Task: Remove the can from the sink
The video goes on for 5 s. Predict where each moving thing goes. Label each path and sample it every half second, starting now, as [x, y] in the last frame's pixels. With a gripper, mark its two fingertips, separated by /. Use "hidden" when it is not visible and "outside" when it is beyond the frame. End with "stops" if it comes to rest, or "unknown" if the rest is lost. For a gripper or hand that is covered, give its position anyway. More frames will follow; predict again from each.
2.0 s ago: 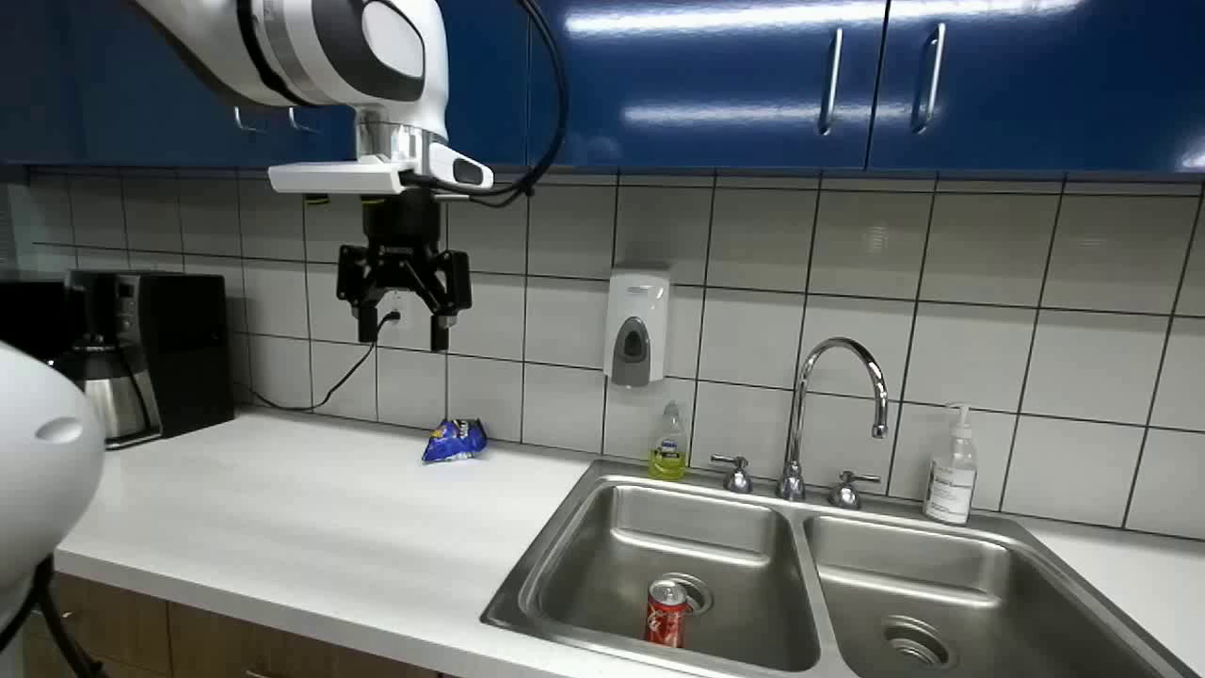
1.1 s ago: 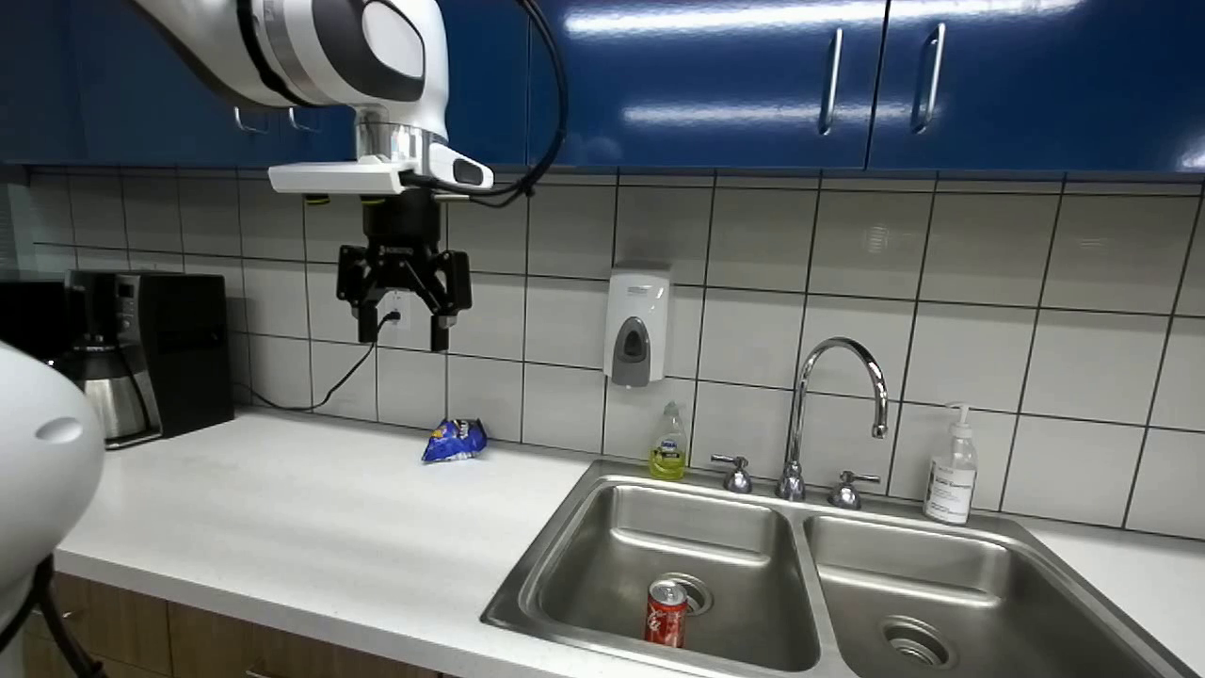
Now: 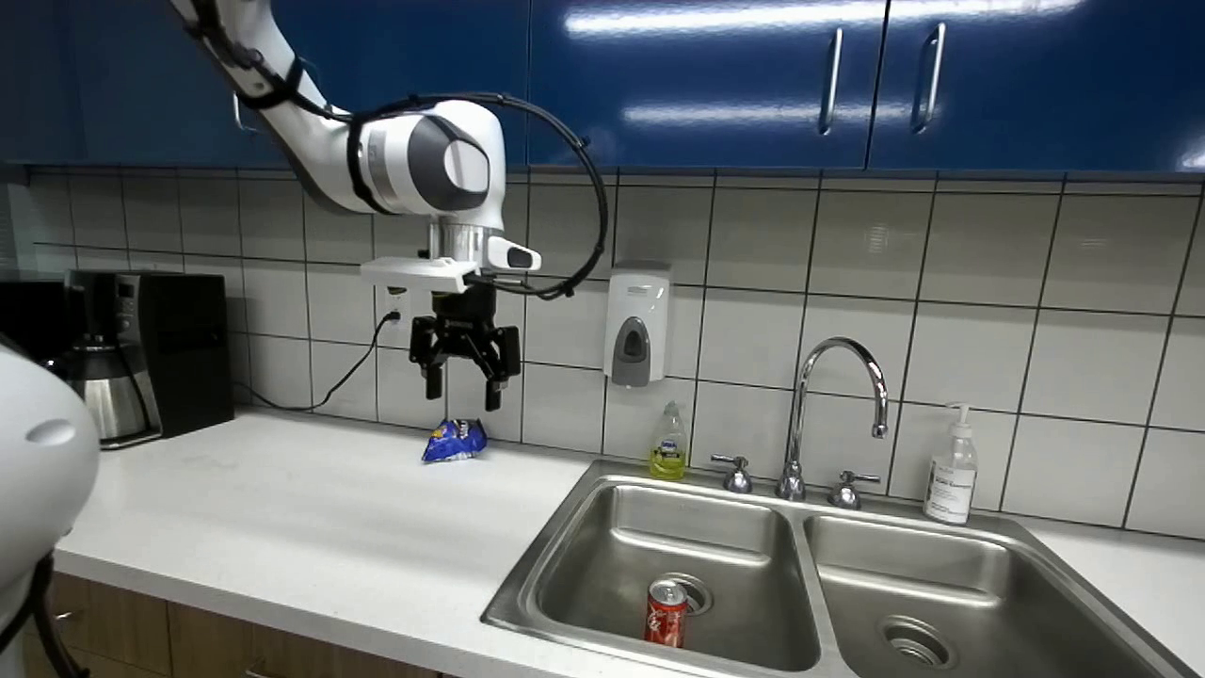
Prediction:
gripper: [493, 408]/[436, 399] [541, 457]/[491, 444] [587, 502]/[543, 481] [629, 550]/[587, 523] [650, 567]/[606, 539] [665, 601]/[619, 571] [666, 601]/[620, 572] [667, 605]/[621, 575] [664, 613]/[618, 583] [670, 616]/[624, 587] [679, 622]/[633, 593]

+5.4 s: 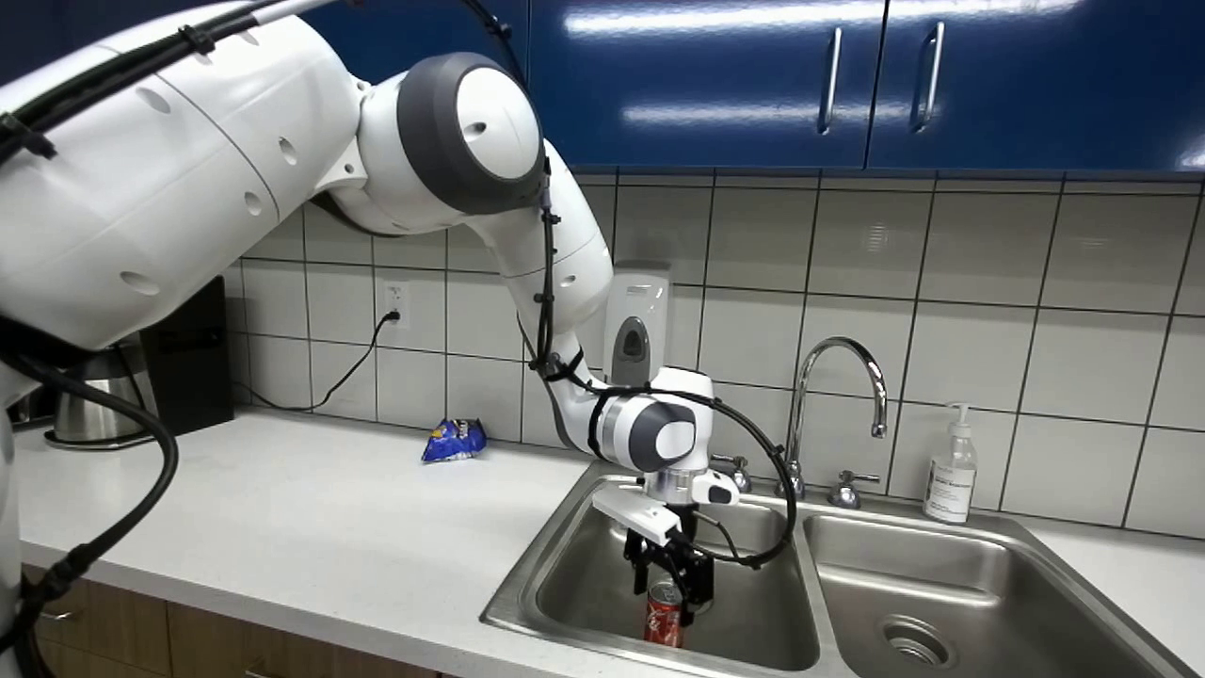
red Coca-Cola can: [665, 618] [664, 618] [663, 618] [661, 615] [662, 590] [652, 553] [610, 522] [555, 498] [492, 491] [457, 501] [455, 503]
gripper: [687, 624]/[641, 596] [688, 629]/[643, 602] [684, 633]/[651, 613] [681, 631]/[651, 612] [682, 600]/[651, 582] [675, 557]/[643, 544] [633, 524]/[599, 516] [576, 495]/[540, 493] [512, 486]/[475, 488] [479, 493]/[441, 497] [472, 500]/[434, 505]

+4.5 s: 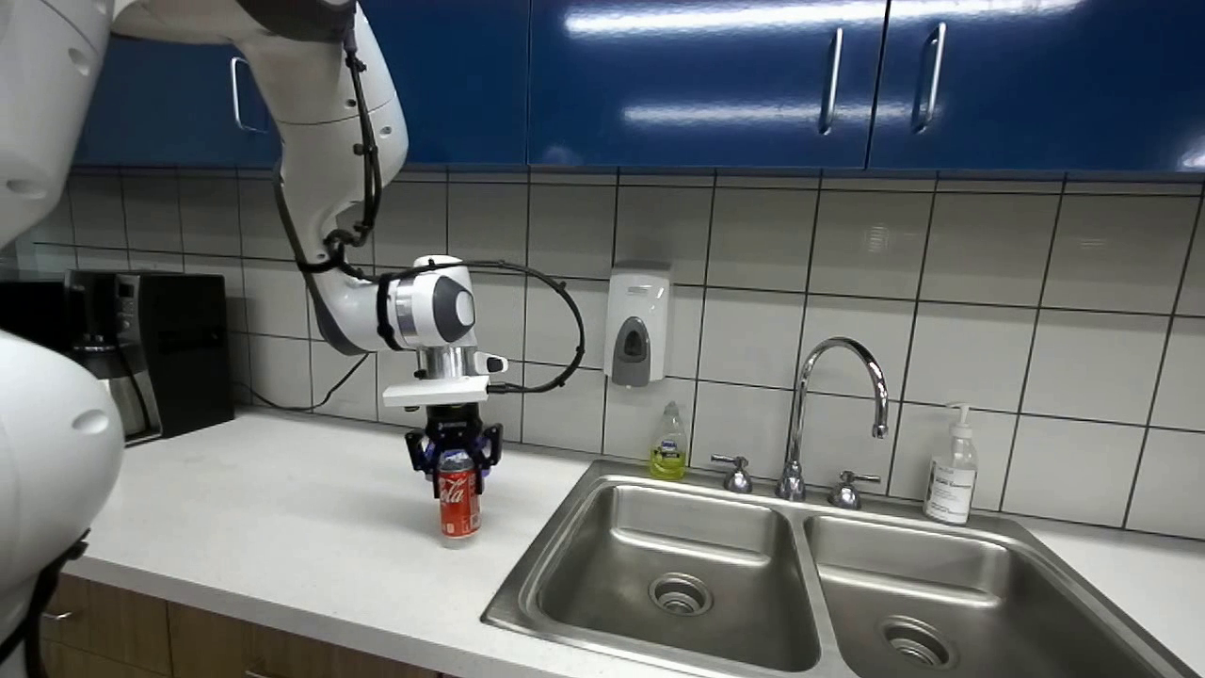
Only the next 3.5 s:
gripper: [480, 492]/[442, 496] [472, 500]/[434, 505] [481, 490]/[424, 498] [488, 464]/[431, 472] [499, 453]/[442, 459] [528, 462]/[470, 464] [544, 490]/[485, 487] [547, 513]/[487, 505]

